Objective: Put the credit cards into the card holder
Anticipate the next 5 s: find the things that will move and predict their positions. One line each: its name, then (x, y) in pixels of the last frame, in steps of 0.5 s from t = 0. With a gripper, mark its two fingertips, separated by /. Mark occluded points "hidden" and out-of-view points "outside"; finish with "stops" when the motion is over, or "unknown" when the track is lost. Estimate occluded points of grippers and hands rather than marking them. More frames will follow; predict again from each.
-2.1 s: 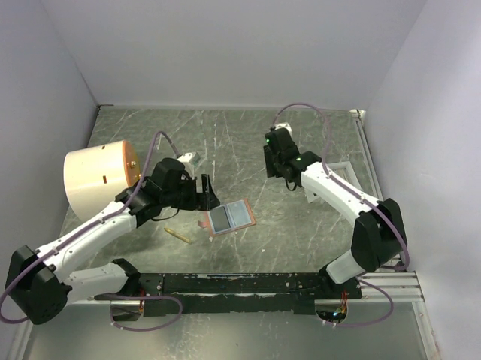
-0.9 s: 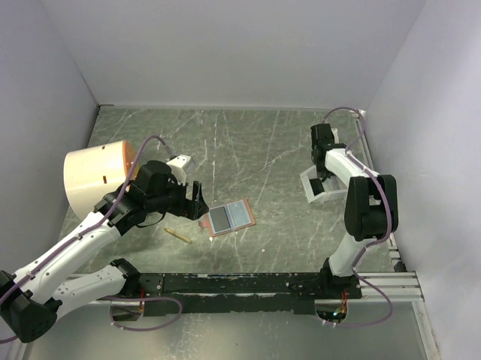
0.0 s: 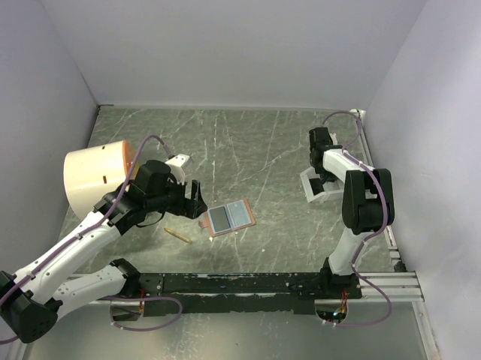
silver credit card: hidden hidden hidden hidden hidden (319, 150) (273, 167) (240, 184) (234, 189) (227, 192) (217, 205)
robot's left gripper: (186, 201)/(206, 207) (186, 201)/(206, 207) (186, 200)/(206, 206) (186, 200)/(206, 206) (186, 201)/(206, 207) (189, 202)/(208, 206) (205, 192)/(220, 192) (220, 188)/(229, 185) (228, 189)/(228, 189) (221, 192)/(221, 192) (214, 202)/(214, 202)
robot's right gripper: (335, 180)/(345, 179) (337, 180)/(343, 179) (339, 179)/(342, 178) (339, 174)/(340, 174) (337, 171)/(339, 171) (321, 145)/(322, 146) (278, 165)/(278, 165) (246, 183)/(247, 183) (241, 188)/(241, 188) (241, 192)/(246, 192) (249, 202)/(256, 202)

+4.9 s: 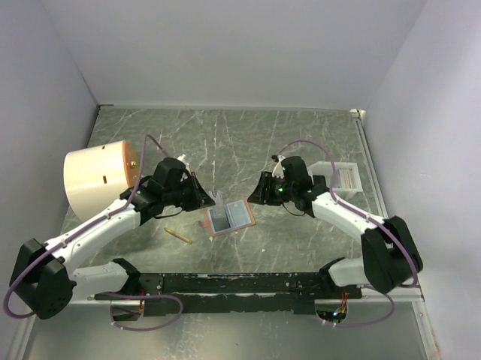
silver credit card: (217, 205) (218, 208) (219, 214) (222, 218) stops
robot's left gripper: (213, 202)/(213, 202) (214, 205)/(214, 205) (216, 211)/(216, 211) (218, 217)/(218, 217) (220, 216)/(220, 216) (220, 217)/(220, 217) (218, 216)/(218, 216) (218, 217)/(218, 217) (218, 218)/(218, 218) stops
robot's right gripper: (249, 200)/(256, 201) (245, 213)/(251, 213) (244, 221)/(249, 221) (244, 221)/(251, 221) (245, 218)/(249, 218) (245, 216)/(247, 216) stops

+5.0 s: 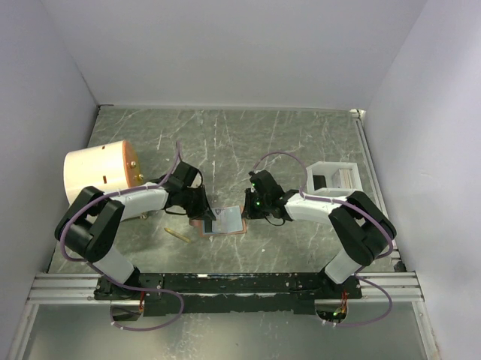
silver credit card: (220, 220) (221, 220) (220, 220) (221, 220) (221, 220) (222, 220) (224, 220) (225, 220) (226, 220) (229, 220) (231, 221)
robot's left gripper: (214, 219)/(214, 219) (214, 219)/(214, 219) (214, 218)/(214, 218) (214, 217)/(214, 217) (214, 217)/(214, 217) (215, 218)/(215, 218) (218, 219)/(218, 219) (219, 219)/(221, 218) (215, 218)/(223, 214) (221, 218)/(225, 216) (225, 219)/(231, 216)

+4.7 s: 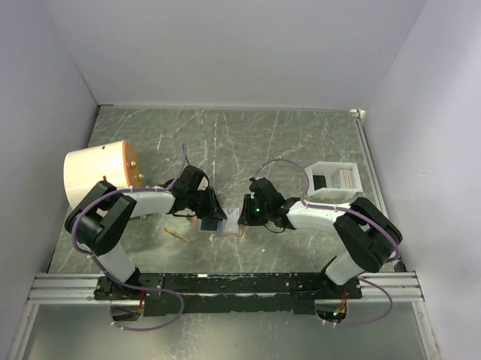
robot's left gripper: (224, 219)/(227, 218) (220, 217)/(231, 213) (202, 213)/(216, 208) (197, 215)/(210, 208) (200, 213)/(213, 207) (201, 216)/(213, 209) (199, 212)/(211, 205) (200, 211)/(213, 205) (202, 214)/(214, 208) stops
robot's right gripper: (238, 222)/(242, 222) (239, 220)/(244, 220) (228, 216)/(232, 216) (215, 217)/(218, 218) (220, 220)/(221, 220) stops

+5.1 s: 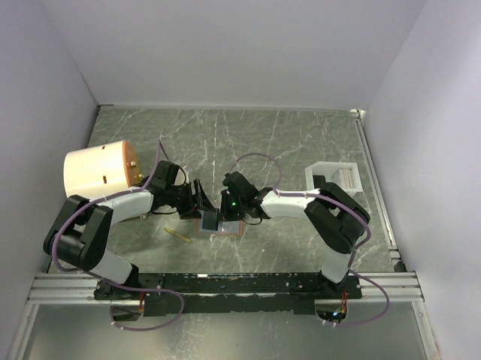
robot's left gripper: (203, 216)/(215, 210) (207, 216)/(218, 209) (217, 217)/(228, 211) (227, 217)/(239, 212) (214, 211)/(232, 209) (201, 206)/(220, 211) (197, 204)/(216, 210) stops
robot's right gripper: (218, 220)/(220, 220) (220, 219)/(223, 219) (239, 207)/(246, 207) (272, 187)/(282, 187) (300, 165)/(312, 166) (326, 171)/(339, 172) (334, 175)/(346, 175) (338, 180)/(347, 180) (341, 178)/(347, 178) (343, 176)/(347, 176) (342, 172)/(343, 172)

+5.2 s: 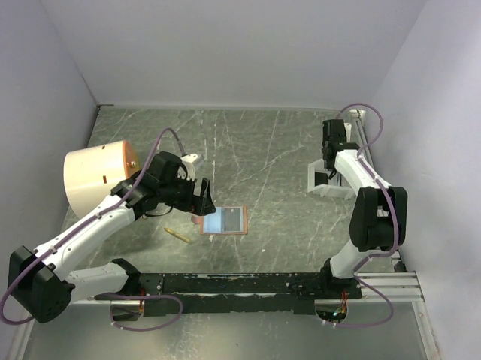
silver credit card: hidden hidden (297, 160) (256, 186) (236, 208) (232, 216) stops
robot's left gripper: (196, 204)/(215, 210) (202, 209)/(206, 210) (199, 215)/(199, 215) (197, 226)/(197, 226) (204, 227)/(204, 227) stops
robot's right gripper: (339, 170)/(340, 170) (335, 158)/(336, 159) (302, 158)/(303, 159) (259, 183)/(260, 183) (235, 206)/(236, 206) (234, 211)/(235, 211) (237, 213)/(237, 213) stops

